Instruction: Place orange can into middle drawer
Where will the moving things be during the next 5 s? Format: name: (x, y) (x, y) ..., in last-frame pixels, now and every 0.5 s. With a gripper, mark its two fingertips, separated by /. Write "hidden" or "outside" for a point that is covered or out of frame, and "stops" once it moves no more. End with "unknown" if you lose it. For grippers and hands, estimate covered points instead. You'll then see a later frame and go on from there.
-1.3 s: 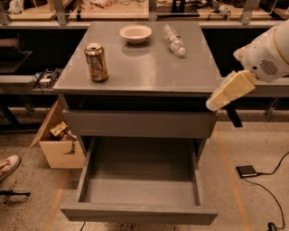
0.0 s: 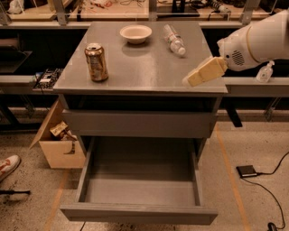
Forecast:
robot gripper: (185, 83)/(219, 43) (154, 84)/(184, 45) (126, 82)/(156, 47) (103, 78)/(133, 49) (89, 75)/(113, 51) (86, 74)/(107, 51) (81, 73)/(102, 51) (77, 70)/(98, 50) (77, 68)/(95, 50) (79, 66)/(92, 51) (81, 64)/(89, 52)

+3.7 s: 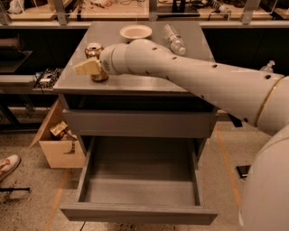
orange can: (96, 63) (95, 63) (94, 63) (101, 64) (121, 69) (128, 81) (131, 85) (129, 106) (135, 133) (145, 152) (144, 154)
robot gripper: (75, 69)/(97, 50) (78, 67)/(94, 51) (80, 65)/(91, 52) (90, 65)/(96, 53) (110, 74)/(116, 60) (117, 87)/(122, 72) (120, 91)/(125, 76) (120, 113)/(124, 98) (127, 142)/(131, 127) (139, 161)/(142, 147) (138, 163)/(140, 149)

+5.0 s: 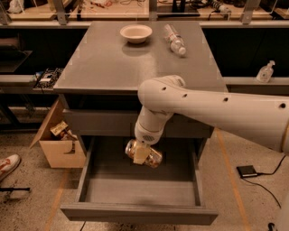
orange can: (144, 154) (147, 160) (150, 167) (151, 172) (150, 176) (150, 179) (151, 181) (149, 182) (148, 181) (141, 188) (135, 194)
robot gripper: (138, 163)/(140, 149) (140, 168)/(143, 156) (143, 174)/(146, 162) (144, 178)/(148, 168) (143, 182)/(147, 172) (142, 184)/(146, 175) (143, 186)/(147, 177) (141, 187)/(145, 178) (140, 188)/(144, 178) (142, 189)/(147, 176) (144, 191)/(149, 174)

